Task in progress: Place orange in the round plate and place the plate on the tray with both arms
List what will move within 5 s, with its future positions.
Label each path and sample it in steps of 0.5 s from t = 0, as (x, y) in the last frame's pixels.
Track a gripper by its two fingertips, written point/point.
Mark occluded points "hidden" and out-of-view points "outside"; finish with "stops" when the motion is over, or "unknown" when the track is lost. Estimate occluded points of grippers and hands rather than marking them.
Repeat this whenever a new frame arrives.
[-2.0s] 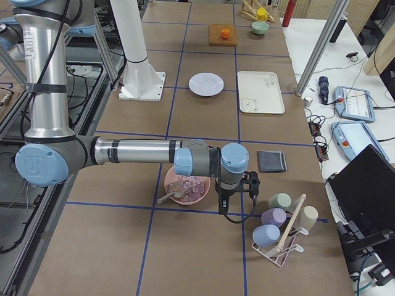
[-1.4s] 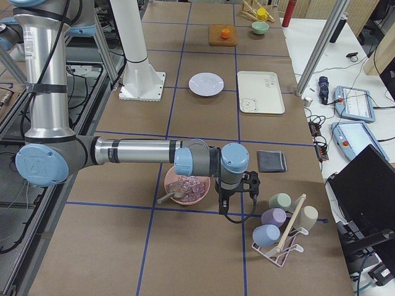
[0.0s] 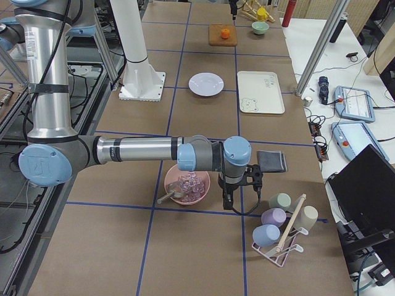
orange: (225, 34) (225, 34) (225, 34) (225, 34) (225, 34) (225, 34) (226, 33) (226, 33) (218, 53) (212, 68) (209, 77)
robot's left gripper: (233, 17)/(235, 23) (229, 26)/(231, 32) (227, 28)/(229, 35) (228, 30)/(229, 37) (227, 31)/(228, 38) (225, 34)/(226, 40) (223, 36)/(224, 40) (225, 34)/(227, 38) (217, 54)/(221, 59) (211, 75)/(215, 81) (208, 81)/(212, 87)

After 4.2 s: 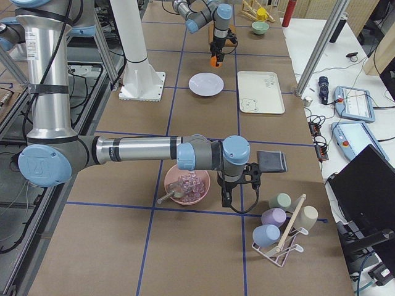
orange: (215, 62) (211, 71) (207, 80) (206, 83) (206, 84) (206, 84) (206, 84) (206, 84) (207, 83) (207, 83) (212, 79)
robot's left gripper: (214, 62)/(218, 68) (210, 78)/(214, 85) (207, 81)/(211, 88) (205, 78)/(209, 87) (220, 55)/(222, 63) (236, 33)/(236, 41) (242, 21)/(242, 29) stops
robot's right gripper: (224, 182)/(225, 203) (225, 179)/(225, 201) (225, 176)/(226, 198) (227, 164)/(229, 184) (230, 133)/(230, 150) (231, 107)/(229, 123) (218, 88)/(215, 102) (210, 85)/(207, 99) (208, 85)/(205, 99) (208, 82)/(204, 96) (208, 81)/(204, 94)

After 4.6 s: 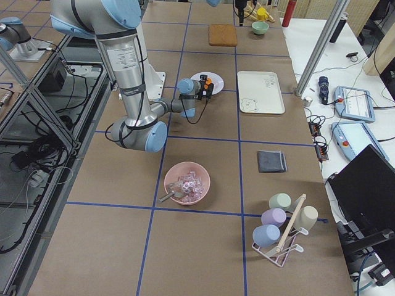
orange: (207, 83) (214, 78) (220, 73) (229, 70) (251, 76) (266, 81) (266, 84) stops
round white plate: (207, 83) (212, 79) (217, 74) (225, 71) (248, 77) (262, 82) (263, 85) stops
robot's left gripper: (241, 20)/(242, 29) (241, 20)/(242, 29) (243, 17)/(243, 26) (243, 14)/(243, 22) (243, 14)/(243, 22) (243, 13)/(244, 22) (243, 13)/(244, 22) (245, 8)/(246, 17) outside/(245, 3) outside outside
robot's right gripper: (207, 82)/(204, 95) (208, 82)/(205, 92) (209, 82)/(209, 83) (222, 76)/(222, 77) (247, 79)/(246, 80) (259, 85)/(259, 86) (259, 84)/(256, 90) (254, 90)/(251, 103) (251, 135)/(256, 150) (241, 186)/(246, 207) (235, 195)/(238, 217)

